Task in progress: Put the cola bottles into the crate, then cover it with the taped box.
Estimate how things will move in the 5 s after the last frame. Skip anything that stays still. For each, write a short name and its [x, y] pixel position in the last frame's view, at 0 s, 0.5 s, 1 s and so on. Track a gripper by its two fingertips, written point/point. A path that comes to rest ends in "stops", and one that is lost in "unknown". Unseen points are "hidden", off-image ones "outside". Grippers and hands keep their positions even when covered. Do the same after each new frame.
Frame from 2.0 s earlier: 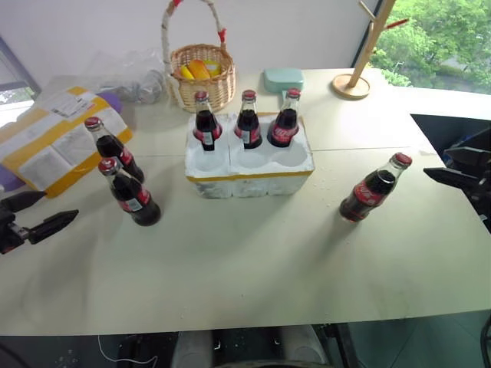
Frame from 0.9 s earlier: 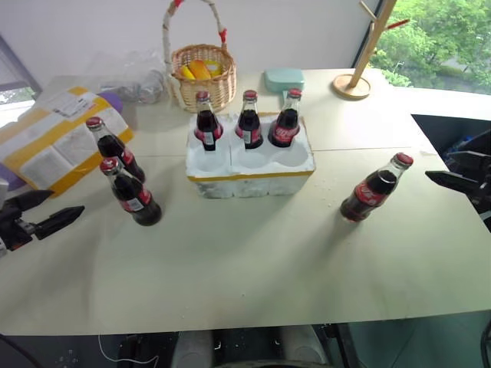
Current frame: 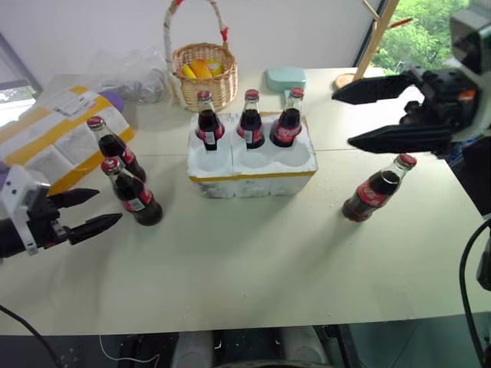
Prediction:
glass cola bottle: [133, 195] [133, 195] [133, 195] [133, 195] [134, 195] [191, 136] [259, 116] [265, 131] [267, 141] [266, 147] [265, 150]
glass cola bottle: [117, 153] [117, 153] [117, 153] [117, 153] [117, 153] [127, 149] [124, 150] [129, 148] stops
glass cola bottle: [377, 191] [377, 191] [377, 191] [377, 191] [377, 191] [384, 195] stops
white foam box with yellow tape: [60, 142] [60, 142] [60, 142] [60, 142] [60, 142] [71, 133] [66, 134] [72, 132] stops
left gripper: [100, 192]/[123, 215] [110, 187]/[135, 209] [122, 189]/[145, 211] [133, 188]/[155, 208] [143, 187]/[164, 205] [204, 143]/[226, 168] [269, 121]/[282, 139] [272, 136]/[284, 155] [246, 144]/[262, 165] [198, 150]/[221, 174] [134, 152]/[165, 169]
right gripper: [331, 97]/[347, 141] [320, 102]/[331, 146] [323, 104]/[333, 146] [326, 108]/[334, 149] [327, 112]/[334, 152] [319, 128]/[321, 167] [316, 133]/[312, 169] [314, 129]/[308, 164] [316, 129]/[308, 162] [320, 130]/[311, 161] [324, 128]/[313, 158]

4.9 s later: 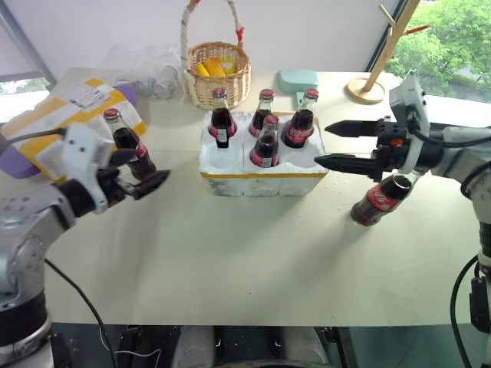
glass cola bottle: [130, 148] [130, 148] [130, 148] [131, 149] [150, 107] [207, 116] [222, 134] [224, 150] stops
left gripper: [140, 152]/[170, 171] [109, 152]/[143, 161] [117, 145]/[146, 156] [129, 145]/[154, 156] [156, 112]/[181, 127] [214, 120]/[231, 138] [226, 137]/[240, 156] [226, 133]/[242, 159] [186, 136]/[196, 169] [206, 149]/[214, 180] [216, 159]/[221, 192]
right gripper: [324, 129]/[314, 159] [322, 124]/[311, 153] [323, 121]/[311, 150] [322, 122]/[311, 151] [325, 124]/[313, 154] [330, 128]/[316, 158] [335, 129]/[318, 157] [335, 127]/[318, 156] [369, 106]/[350, 135] [469, 153]/[444, 156] [433, 208]/[401, 219]

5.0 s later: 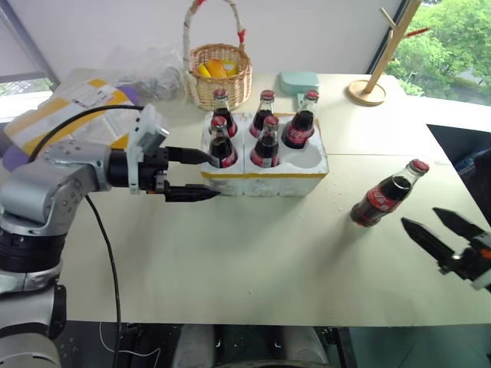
glass cola bottle: [387, 195] [389, 196] [392, 197] [400, 169] [346, 126] [319, 132] [301, 147] [299, 150] [303, 151] stops
left gripper: [216, 159]/[221, 192] [216, 160]/[223, 195] [218, 160]/[226, 195] [220, 160]/[228, 195] [222, 159]/[231, 194] [219, 161]/[229, 196] [214, 159]/[225, 195] [135, 174]/[166, 187] [41, 180]/[78, 186] [5, 155]/[38, 165] [9, 153]/[30, 157]
right gripper: [433, 208]/[401, 219] [409, 203]/[379, 211] [396, 191]/[368, 194] [399, 160]/[373, 163] [340, 115]/[317, 128] [312, 124]/[291, 140] [296, 134]/[277, 155] [336, 127]/[316, 151] [346, 120]/[333, 152] [338, 117]/[328, 153] [348, 116]/[336, 151]

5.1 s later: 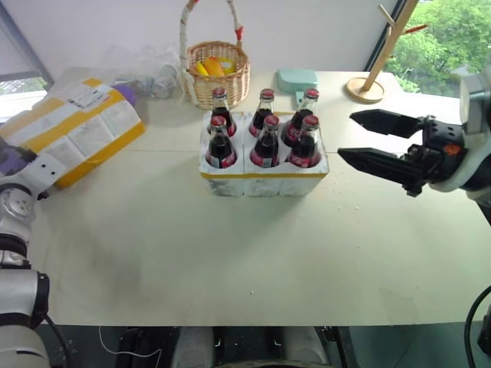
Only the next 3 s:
white foam box with yellow tape: [72, 132] [66, 123] [67, 76] [167, 37] [247, 62] [272, 106] [275, 122]
left gripper: [10, 153]/[29, 156] [8, 146]/[26, 150] [2, 99]/[17, 102] [73, 47]/[89, 61] [151, 56]/[161, 77] [190, 92]/[195, 112] [195, 101]/[199, 120]
right gripper: [350, 116]/[337, 151] [361, 112]/[345, 146] [368, 120]/[351, 154] [366, 132]/[348, 161] [364, 141]/[344, 166] [365, 139]/[344, 163] [368, 139]/[346, 161]

